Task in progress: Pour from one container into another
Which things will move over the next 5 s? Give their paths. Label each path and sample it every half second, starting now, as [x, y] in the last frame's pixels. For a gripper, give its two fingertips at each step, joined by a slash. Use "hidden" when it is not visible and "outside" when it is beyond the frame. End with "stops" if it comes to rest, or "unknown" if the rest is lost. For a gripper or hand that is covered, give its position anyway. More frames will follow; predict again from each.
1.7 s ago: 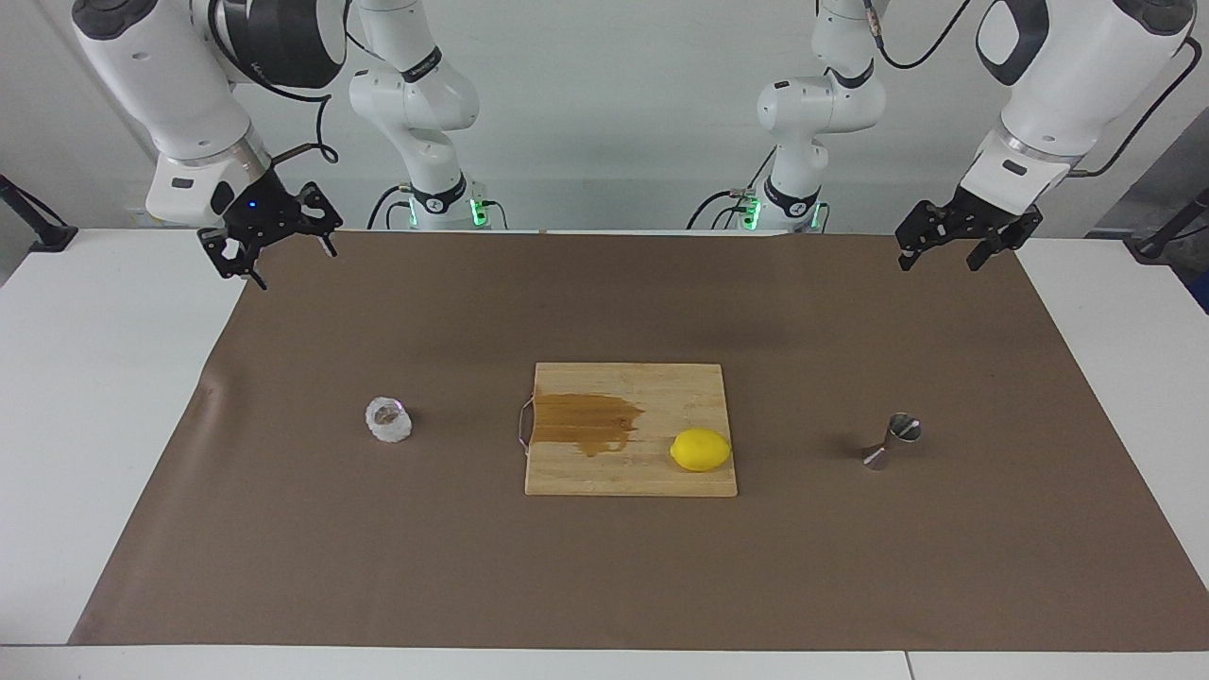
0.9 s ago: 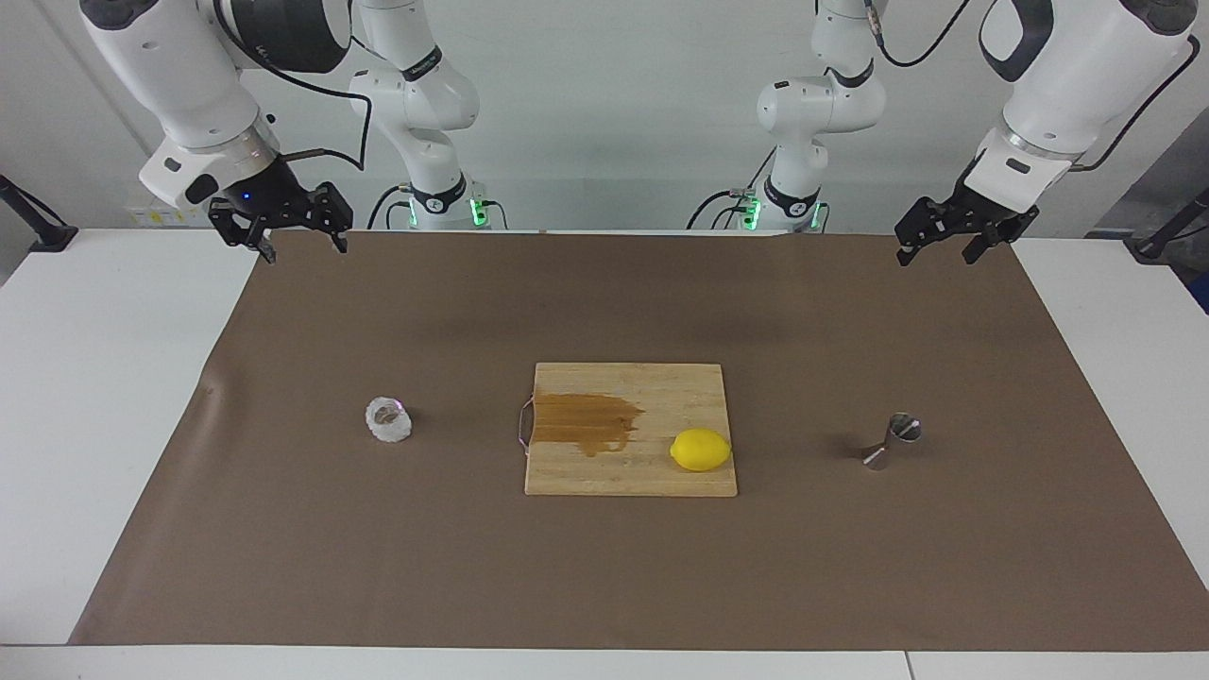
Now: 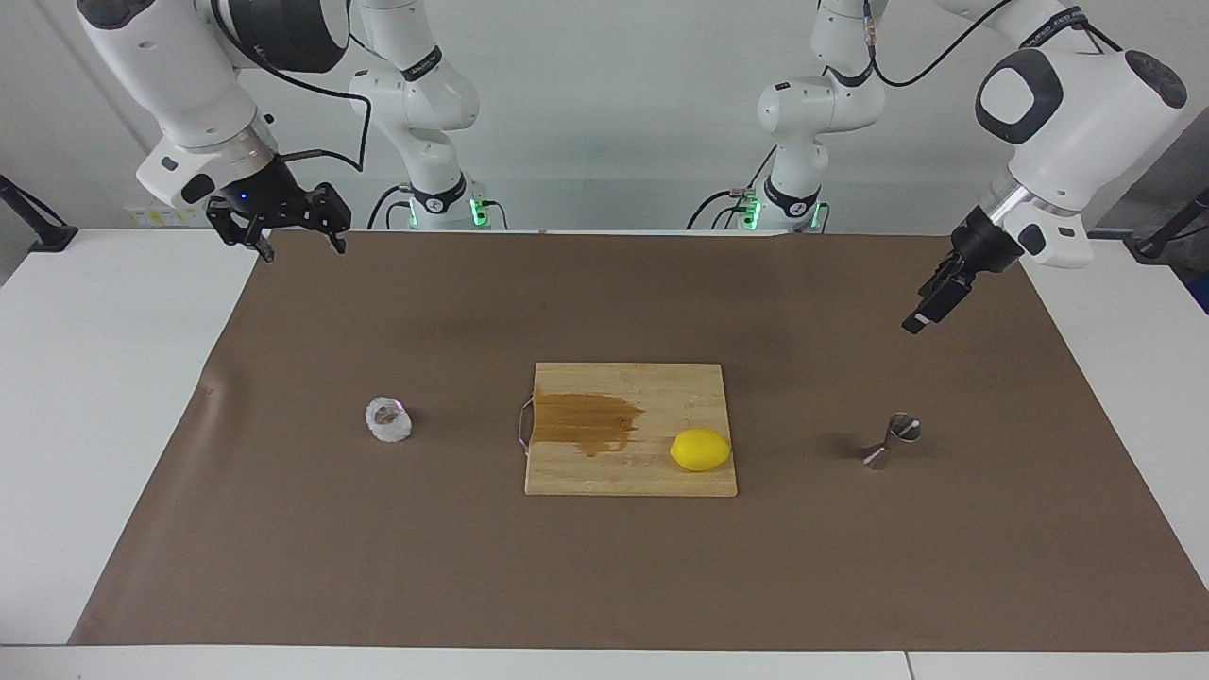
robot's left gripper: [913, 328]/[926, 297] [926, 370]/[896, 330] [956, 399]/[897, 369] [960, 413]/[900, 392] [936, 426]/[879, 410] [930, 430]/[873, 416] [930, 430]/[872, 418] [930, 431]/[872, 420] [926, 433]/[883, 426] stops

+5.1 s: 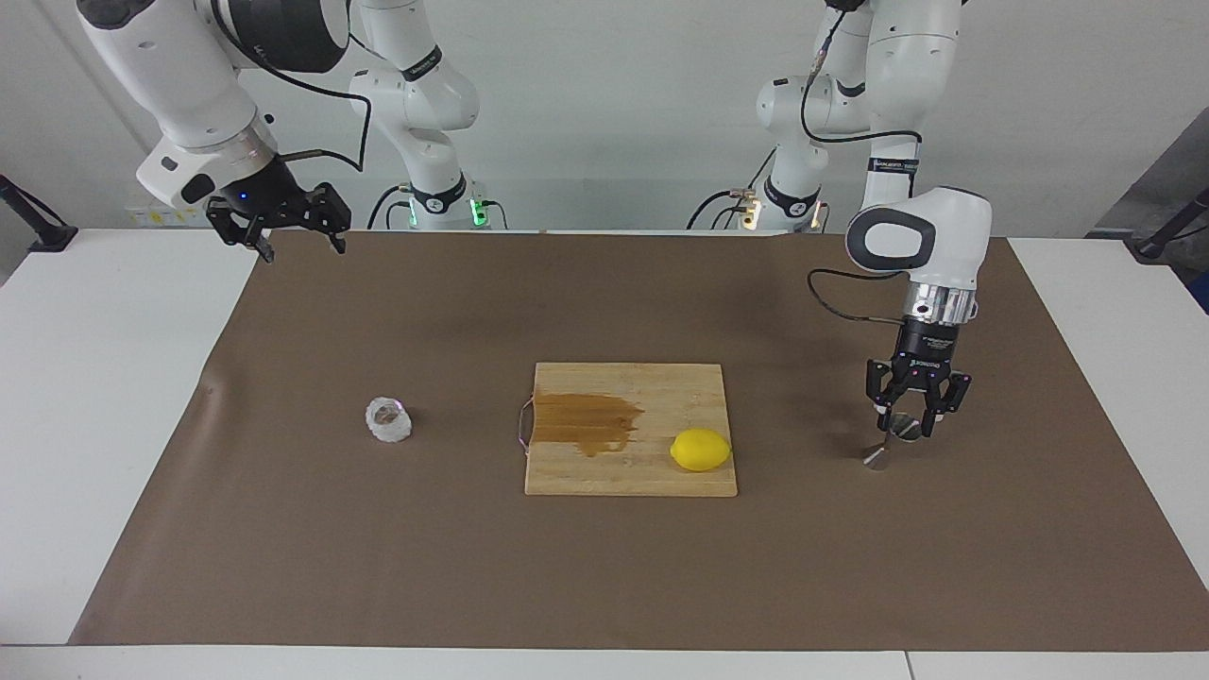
metal jigger: [892, 440] [892, 440] [892, 442] [889, 444] [881, 447] [854, 442] [783, 425] [712, 402] [645, 379] [601, 380] [579, 390]
robot's left gripper: [927, 435]/[887, 429] [923, 437]/[885, 432] [921, 437]/[887, 433] [920, 438]/[888, 434] [919, 445]/[886, 439] [890, 441]/[857, 431] [814, 425]/[781, 411] [735, 401]/[704, 383] [671, 375]/[643, 355] [613, 379]/[588, 359] [586, 389]/[564, 370]

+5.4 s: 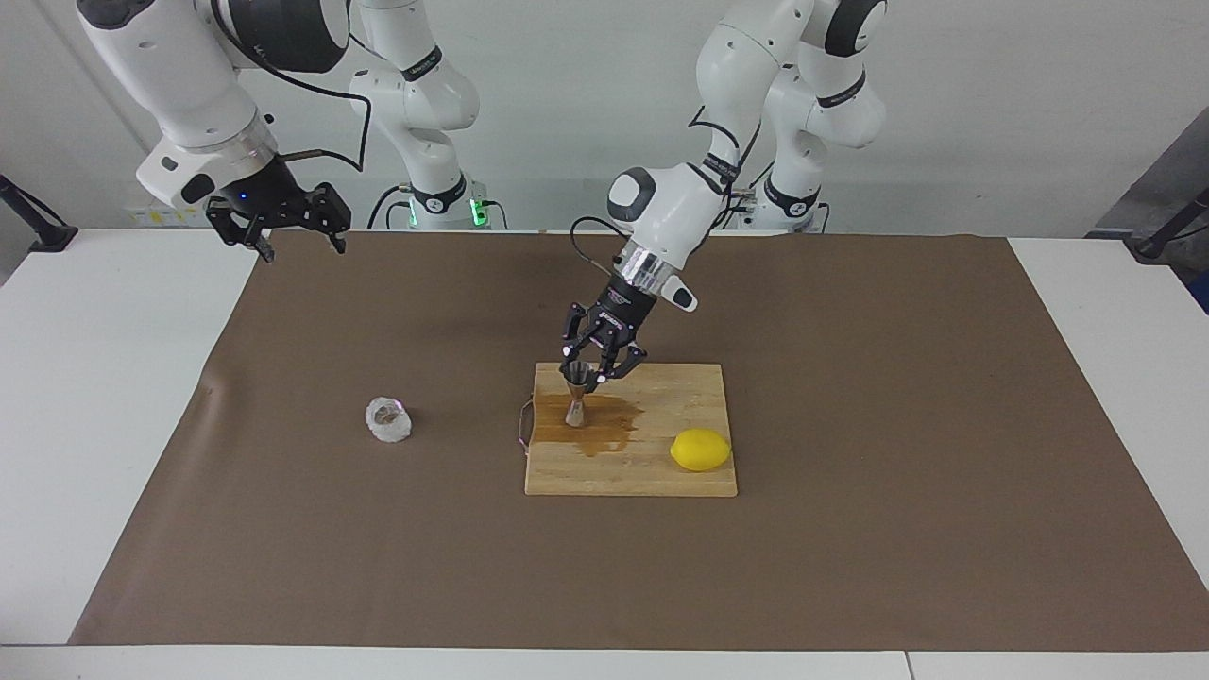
robot's left gripper: [587, 392]/[565, 374] [588, 396]/[566, 378] [587, 396]/[562, 374] [598, 397]/[558, 365] [626, 395]/[581, 359] [676, 398]/[644, 352] [691, 391]/[689, 349] [753, 366]/[791, 345] [837, 341]/[895, 338] [895, 314]/[956, 315] [912, 286]/[977, 288]
robot's right gripper: [273, 257]/[339, 248] [273, 257]/[339, 248] [273, 257]/[339, 248] [273, 257]/[339, 248] [273, 257]/[339, 248] [273, 257]/[339, 248] [261, 258]/[328, 251] [177, 245]/[239, 249] [232, 260]/[298, 247] [239, 309]/[300, 274] [284, 395]/[327, 348]

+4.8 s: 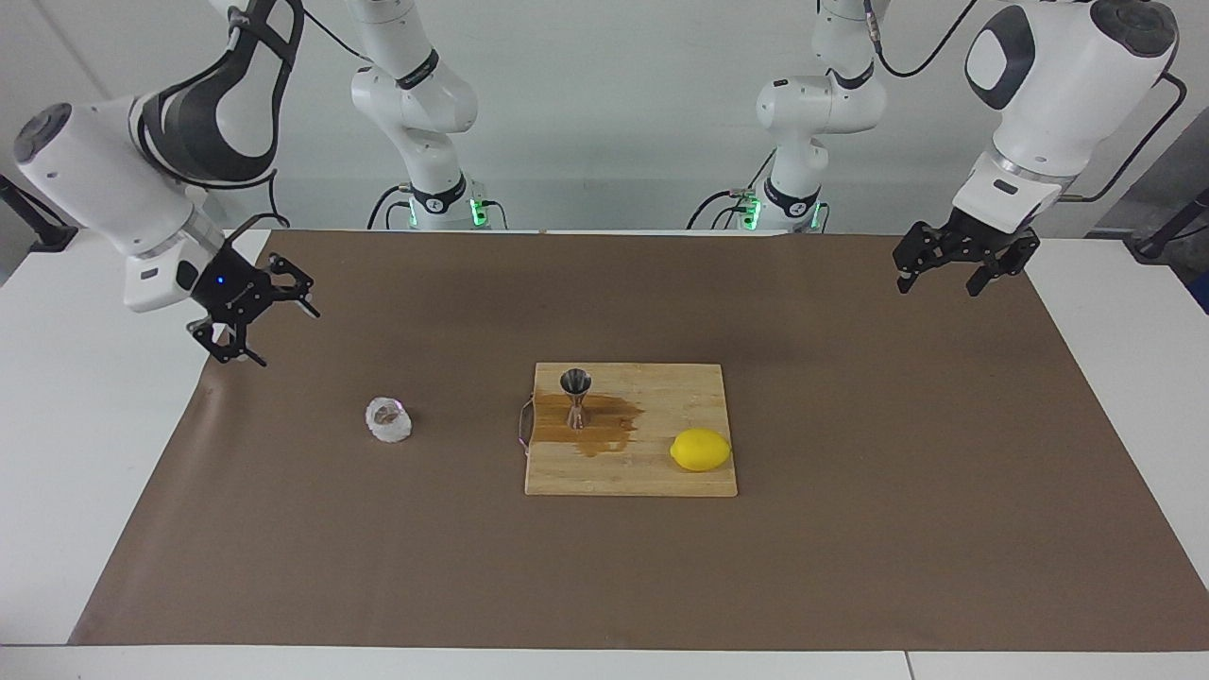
small clear glass cup: [389, 419] [389, 419] [389, 419] [389, 419] [390, 419] [400, 417] [435, 408] [460, 397] [490, 390] [517, 383] [538, 380]
robot's left gripper: [908, 288]/[972, 290] [911, 283]/[975, 286] [940, 268]/[1003, 268] [942, 255]/[1007, 255] stops
robot's right gripper: [265, 362]/[314, 318] [330, 417]/[366, 370] [358, 424]/[389, 378] [374, 448]/[401, 402] [386, 446]/[406, 409] [401, 443]/[414, 417] [440, 431]/[455, 404] [461, 422]/[475, 395] [493, 414]/[505, 387] [516, 408]/[525, 381] [535, 406]/[540, 381]

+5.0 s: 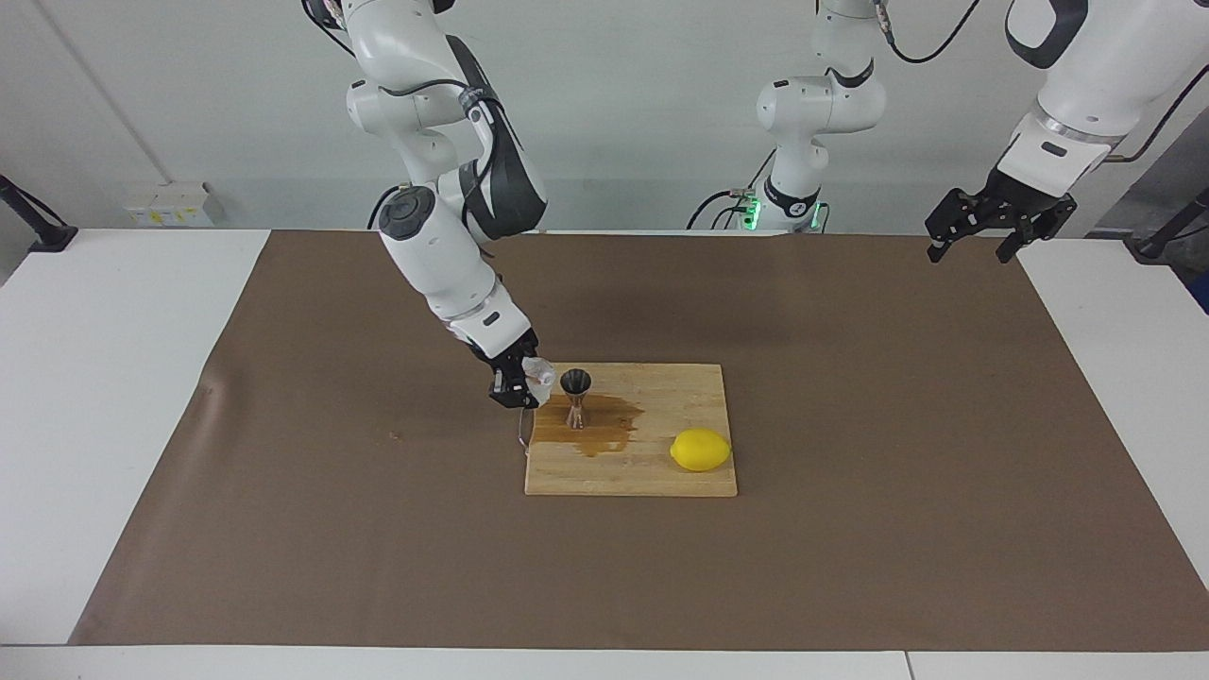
small clear glass cup: [536, 380] [557, 378] [549, 381] [548, 386] [550, 387] [548, 387] [545, 387] [541, 389] [546, 386] [531, 391] [487, 399]
robot's right gripper: [534, 406]/[539, 381] [551, 405]/[552, 381] [545, 407]/[544, 384] [552, 408]/[549, 386] [552, 409]/[548, 388] [552, 410]/[547, 388] [549, 411]/[545, 389] [545, 412]/[541, 391] [549, 410]/[547, 388] [536, 415]/[539, 391] [480, 430]/[489, 405]

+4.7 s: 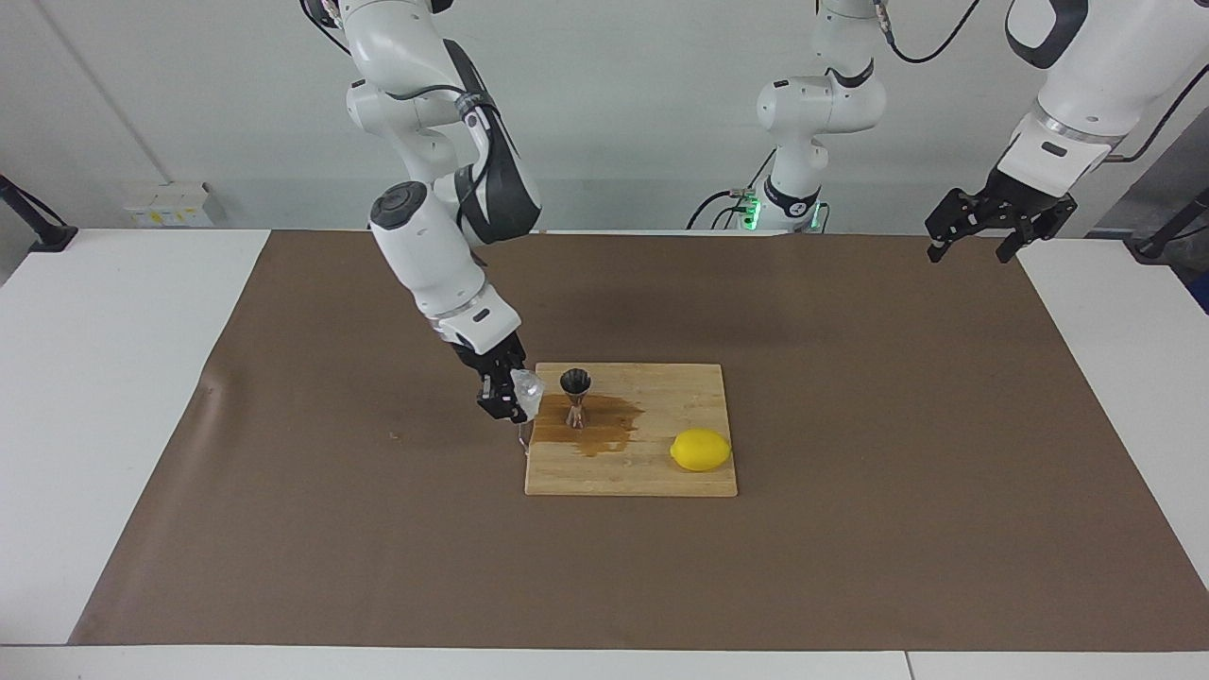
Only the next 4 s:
small clear glass cup: [523, 393] [454, 404] [400, 414] [394, 422] stops
robot's right gripper: [521, 420]/[526, 396] [440, 434]/[452, 409] [401, 438]/[412, 414] [396, 448]/[414, 413] [397, 426]/[423, 379] [386, 407]/[425, 365] [338, 339]/[395, 314] [307, 244]/[370, 238] [271, 241]/[338, 237]

